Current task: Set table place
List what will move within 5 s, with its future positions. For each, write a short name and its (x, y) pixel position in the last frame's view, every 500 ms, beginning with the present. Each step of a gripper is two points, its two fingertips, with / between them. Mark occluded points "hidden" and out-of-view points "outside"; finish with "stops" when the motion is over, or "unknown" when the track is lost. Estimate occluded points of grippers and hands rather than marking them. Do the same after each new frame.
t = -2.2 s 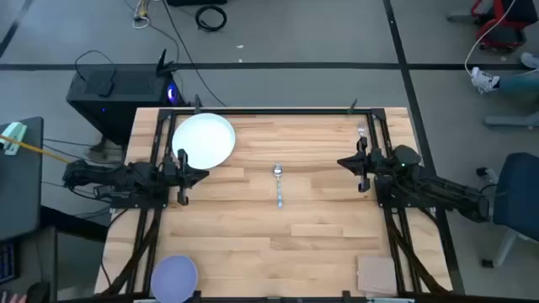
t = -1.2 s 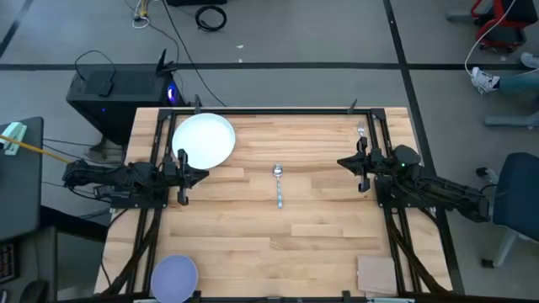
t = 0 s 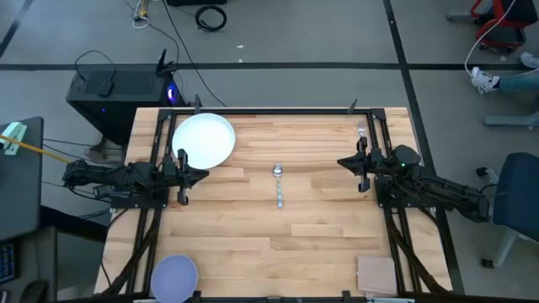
robot's left gripper: (209, 172)/(209, 174) (209, 173)/(209, 173) (210, 174)/(210, 174) (206, 171)/(206, 171) (205, 175)/(205, 175) (201, 195)/(201, 195) (184, 222)/(184, 222) (183, 234)/(183, 236) (183, 242)/(184, 247) (182, 242)/(183, 249) (185, 247)/(186, 255)
robot's right gripper: (337, 162)/(337, 161) (337, 162)/(337, 161) (338, 161)/(338, 160) (343, 164)/(343, 164) (344, 169)/(344, 169) (337, 177)/(337, 177) (338, 185)/(338, 185) stops

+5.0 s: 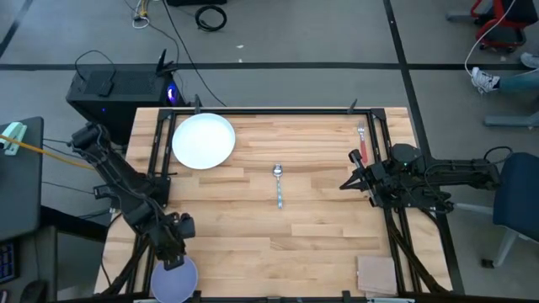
purple bowl: (174, 279) (174, 279) (174, 279) (175, 280) (183, 278) (201, 261) (222, 230) (230, 173) (216, 145) (205, 123) (205, 125)
robot's left gripper: (185, 247)/(186, 255) (187, 252)/(188, 259) (187, 254)/(188, 262) (185, 256)/(185, 264) (188, 257)/(188, 258) (203, 248)/(203, 249) (221, 208)/(221, 208) (218, 158)/(219, 158) (196, 123)/(196, 123) (190, 124)/(190, 124) (191, 129)/(192, 129)
robot's right gripper: (339, 188)/(339, 188) (340, 190)/(340, 190) (340, 192)/(340, 191) (341, 193)/(341, 192) (341, 193)/(341, 192) (341, 193)/(341, 192) (339, 189)/(339, 188) (333, 163)/(333, 162) stops

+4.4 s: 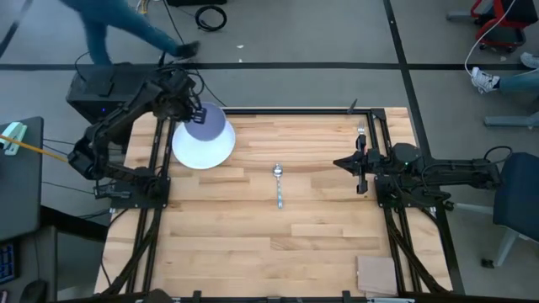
purple bowl: (205, 122) (205, 124) (205, 127) (206, 129) stops
robot's left gripper: (189, 120)/(189, 120) (191, 130)/(192, 130) (191, 129)/(191, 129) (189, 130)/(190, 130) (189, 134)/(190, 134) (188, 135)/(191, 135) (187, 135)/(192, 135) (183, 128)/(188, 128) (188, 123)/(192, 124) (201, 130)/(204, 132) (216, 148)/(218, 150)
robot's right gripper: (333, 162)/(333, 162) (333, 162)/(333, 162) (333, 162)/(333, 162) (333, 162)/(333, 162) (333, 162)/(333, 162) (333, 162)/(333, 162) (333, 163)/(333, 162) (333, 162)/(333, 162) (320, 155)/(320, 155) (296, 167)/(296, 167) (290, 182)/(291, 181)

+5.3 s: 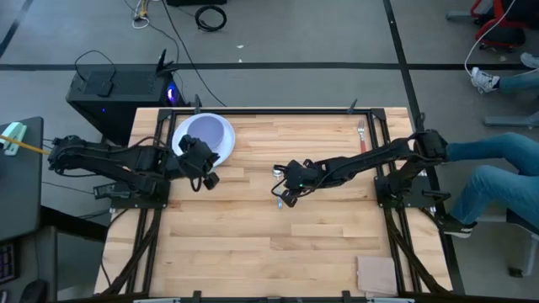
metal spoon with blue handle: (279, 185) (279, 185) (279, 185) (279, 185) (279, 185) (281, 186) (280, 179) (276, 164) (272, 155) (269, 153) (268, 151)
robot's left gripper: (218, 154)/(220, 156) (220, 157)/(221, 159) (220, 158)/(221, 159) (220, 158)/(221, 159) (220, 158)/(221, 159) (220, 158)/(220, 159) (220, 158)/(220, 159) (220, 158)/(220, 159) (225, 160)/(226, 162) (235, 160)/(240, 165) (244, 161)/(249, 165)
robot's right gripper: (285, 186)/(287, 184) (277, 184)/(280, 181) (277, 186)/(280, 183) (278, 188)/(281, 185) (279, 189)/(282, 186) (281, 187)/(281, 187) (278, 180)/(278, 179) (273, 162)/(274, 162) (273, 154)/(273, 153) stops

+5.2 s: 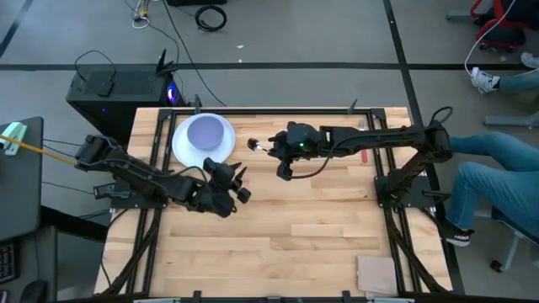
metal spoon with blue handle: (268, 151) (265, 152) (264, 153) (267, 138) (270, 127) stops
robot's left gripper: (242, 163)/(246, 167) (243, 169)/(247, 171) (248, 172)/(250, 174) (256, 170)/(262, 176) (270, 173)/(273, 180) (275, 152)/(278, 160) (287, 140)/(289, 147) (286, 138)/(290, 145) (284, 135)/(288, 141) (285, 131)/(289, 137) (286, 132)/(289, 137)
robot's right gripper: (269, 153)/(270, 152) (263, 154)/(264, 153) (263, 153)/(264, 152) (269, 136)/(269, 136) (272, 126)/(272, 126) stops

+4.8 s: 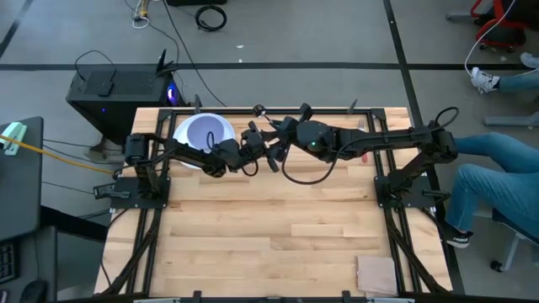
metal spoon with blue handle: (271, 122) (271, 127) (274, 130) (277, 132) (275, 129) (248, 124) (215, 123) (201, 125) (196, 128) (198, 131) (199, 133)
robot's left gripper: (286, 131)/(289, 137) (287, 132)/(288, 134) (287, 131)/(288, 133) (288, 133)/(289, 135) (285, 132)/(286, 134) (253, 134)/(255, 135) (215, 151)/(217, 152) (189, 155)/(190, 156) stops
robot's right gripper: (272, 122)/(272, 122) (270, 125)/(271, 124) (270, 126)/(272, 123) (274, 127)/(277, 122) (289, 130)/(292, 124) (297, 134)/(300, 128) stops

